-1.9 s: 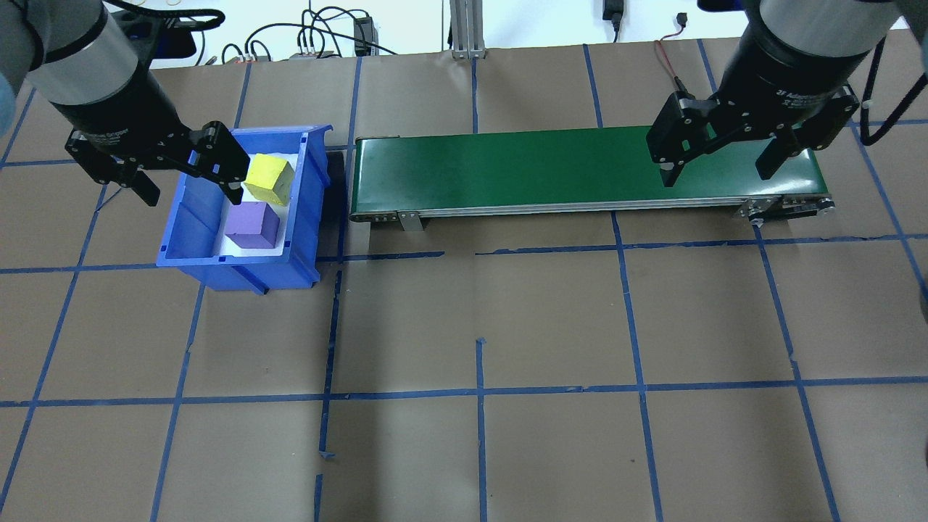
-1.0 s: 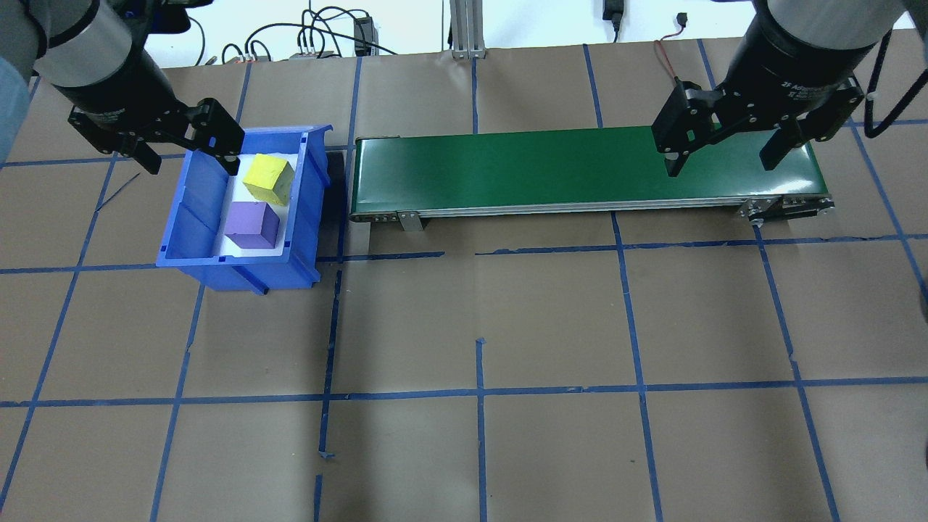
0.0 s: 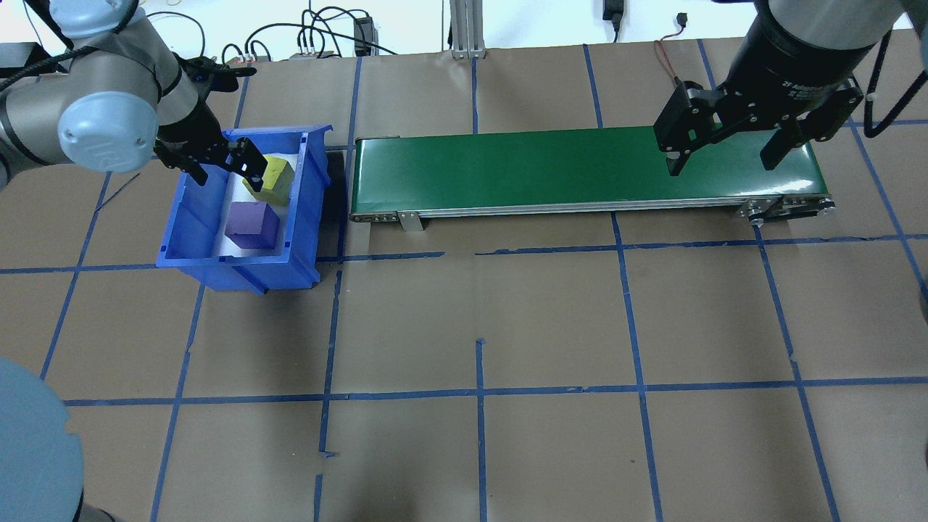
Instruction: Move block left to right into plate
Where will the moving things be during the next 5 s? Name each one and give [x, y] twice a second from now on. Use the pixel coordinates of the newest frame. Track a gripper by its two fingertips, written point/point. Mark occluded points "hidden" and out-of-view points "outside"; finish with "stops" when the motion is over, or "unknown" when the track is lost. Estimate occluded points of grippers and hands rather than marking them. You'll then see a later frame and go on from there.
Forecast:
purple block: [252, 225] [253, 225] [253, 223] [231, 167] [282, 137] [364, 160] [382, 177] [395, 172] [421, 172] [441, 171] [458, 171]
robot's left gripper: [205, 181]/[257, 187] [234, 216]/[278, 221] [249, 223]/[273, 226] [216, 157]/[245, 161] [283, 132]/[312, 134] [347, 158]/[391, 157] [349, 165]/[399, 164] [278, 130]/[332, 138] [222, 129]/[274, 137] [232, 151]/[281, 158] [243, 167]/[289, 173]

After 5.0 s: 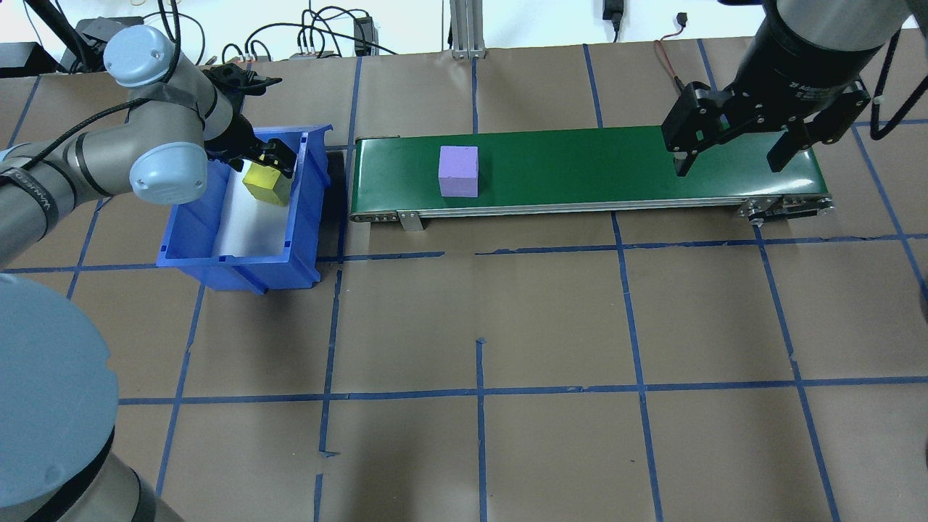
purple block: [458, 171] [479, 170] [498, 170] [518, 168] [538, 167] [558, 167] [578, 165] [599, 164] [619, 164] [638, 163] [660, 162]
yellow block: [268, 180] [268, 180] [269, 176] [276, 126] [352, 124] [386, 152] [399, 159] [418, 158] [437, 157] [456, 156] [477, 155]
robot's left gripper: [243, 167]/[289, 173] [255, 172]/[283, 176] [256, 167]/[278, 170] [253, 97]/[278, 102] [339, 104]/[364, 108] [356, 140]/[403, 146] [336, 134]/[388, 138] [283, 135]/[342, 139] [186, 193]/[259, 193] [176, 203]/[251, 200] [182, 205]/[256, 202]
robot's right gripper: [680, 169]/[768, 166] [680, 169]/[768, 166] [680, 170]/[767, 166] [681, 167]/[769, 164] [699, 135]/[778, 147] [756, 126]/[822, 146] [745, 130]/[795, 150] [713, 141]/[753, 162] [705, 139]/[743, 159] [707, 136]/[745, 156] [703, 130]/[740, 151]

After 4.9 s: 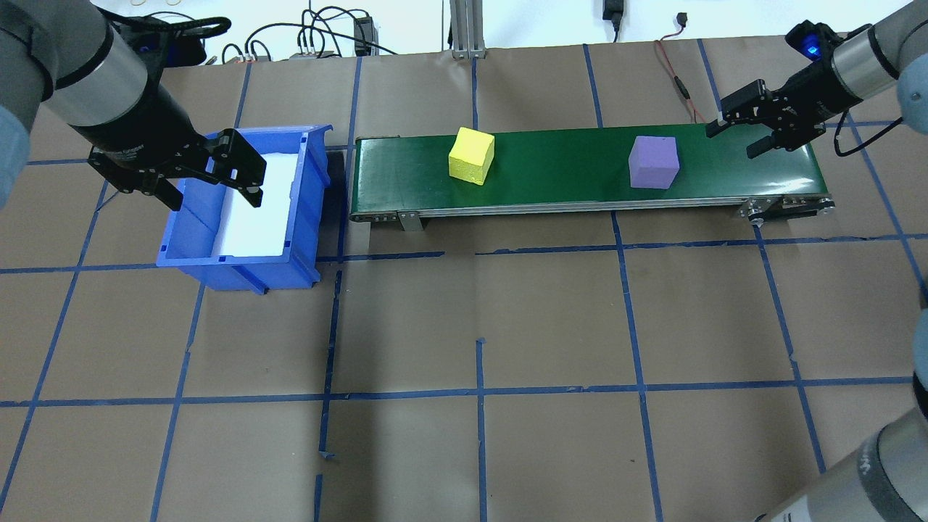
purple block: [654, 162] [673, 162] [693, 161] [714, 160] [730, 158] [743, 159] [813, 156] hidden hidden hidden hidden
yellow block: [471, 155] [490, 154] [509, 154] [530, 154] [548, 152] [569, 151] [587, 151] [605, 150] [624, 149] [644, 148] [663, 147]
robot's left gripper: [180, 204]/[255, 201] [185, 207]/[260, 205] [209, 209]/[284, 211] [214, 208]/[288, 211] stops
robot's right gripper: [706, 133]/[745, 154] [697, 120]/[731, 143] [701, 129]/[738, 149] [701, 136]/[739, 155] [706, 140]/[741, 155] [729, 156]/[740, 160] [798, 152]/[807, 151] outside outside outside outside

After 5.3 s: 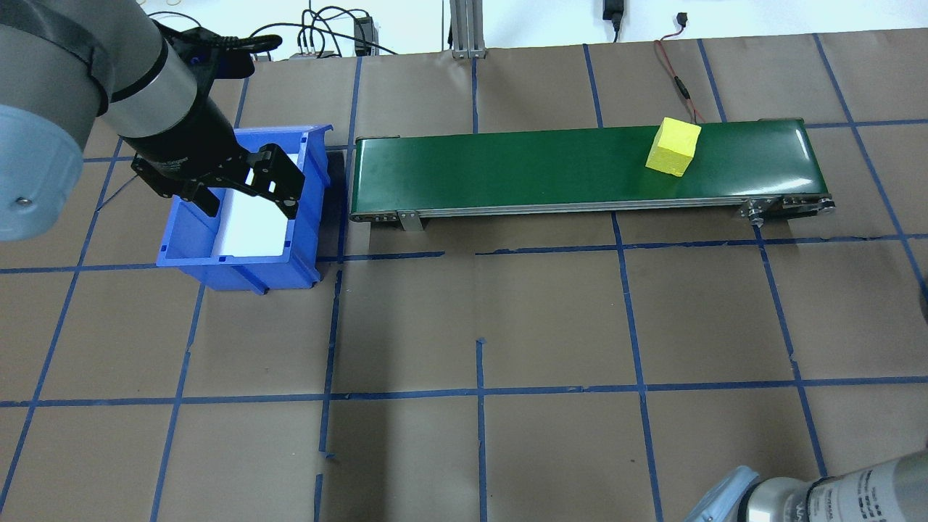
yellow block: [673, 146] [693, 146] [712, 145] [732, 144] [747, 144] [756, 145] [800, 157] [904, 215] hidden hidden hidden
robot's right gripper: outside [835, 145]/[882, 160] [787, 107]/[825, 130] [746, 107]/[784, 132] [734, 113]/[771, 138] [745, 139]/[754, 145] [785, 156]/[790, 158] [921, 205]/[926, 205] outside outside outside

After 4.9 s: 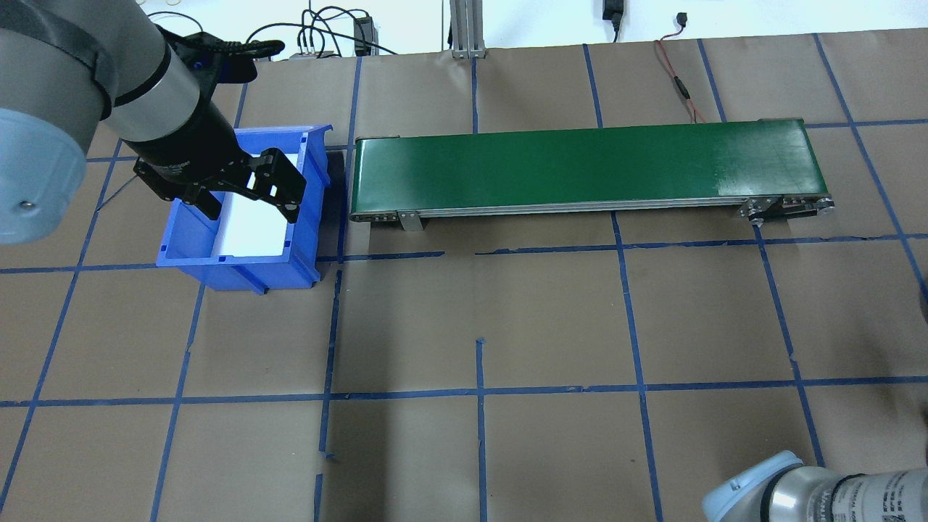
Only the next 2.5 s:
robot's right gripper: outside outside outside [924, 220]/outside [815, 175]/[908, 172] [658, 121]/[748, 125]

